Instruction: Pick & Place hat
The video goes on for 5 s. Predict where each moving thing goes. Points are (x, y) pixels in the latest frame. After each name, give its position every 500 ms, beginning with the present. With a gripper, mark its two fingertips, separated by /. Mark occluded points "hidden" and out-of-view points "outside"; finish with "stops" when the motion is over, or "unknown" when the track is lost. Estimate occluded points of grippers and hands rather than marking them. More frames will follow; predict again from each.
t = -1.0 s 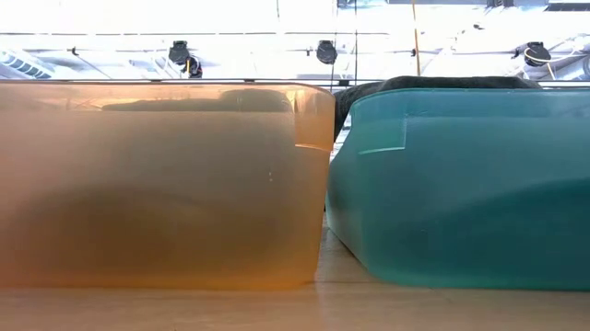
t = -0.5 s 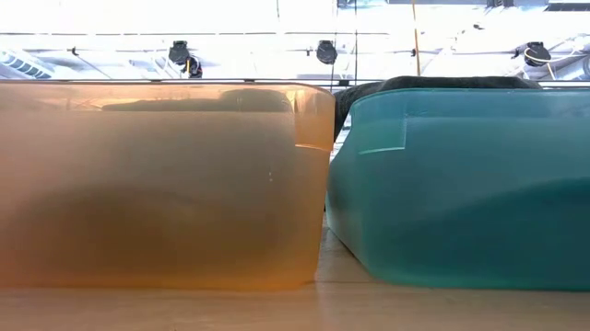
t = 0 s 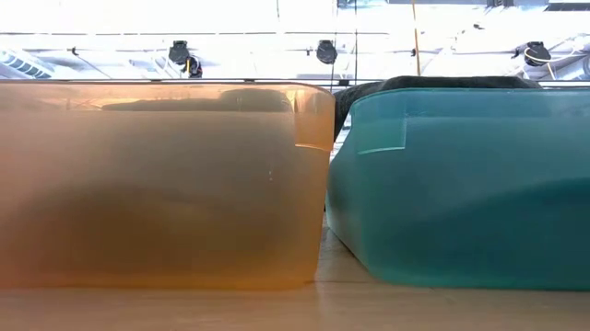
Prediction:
navy blue baseball cap: hidden hidden hidden hidden hidden hidden hidden hidden (187, 14) (196, 56) (200, 81)
robot's left gripper: outside outside outside outside outside outside outside outside outside outside (163, 73)/(163, 73)

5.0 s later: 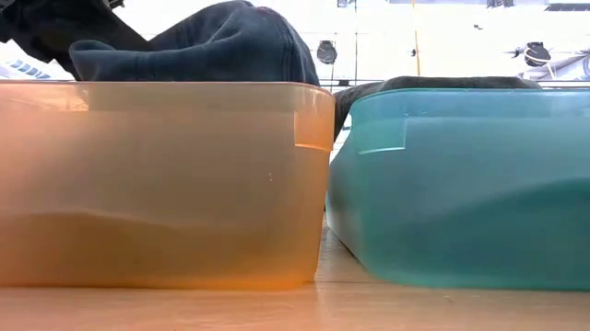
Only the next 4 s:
navy blue baseball cap: (200, 81) (192, 109) (204, 93) stops
robot's left gripper: (163, 73)/(163, 73) (156, 125)/(156, 125) (180, 88)/(177, 67) outside outside outside (128, 32)/outside (131, 86)/(105, 40) (119, 76)/(57, 28)
robot's right gripper: outside outside outside outside outside outside outside outside/(476, 24) (477, 90)/(461, 108)

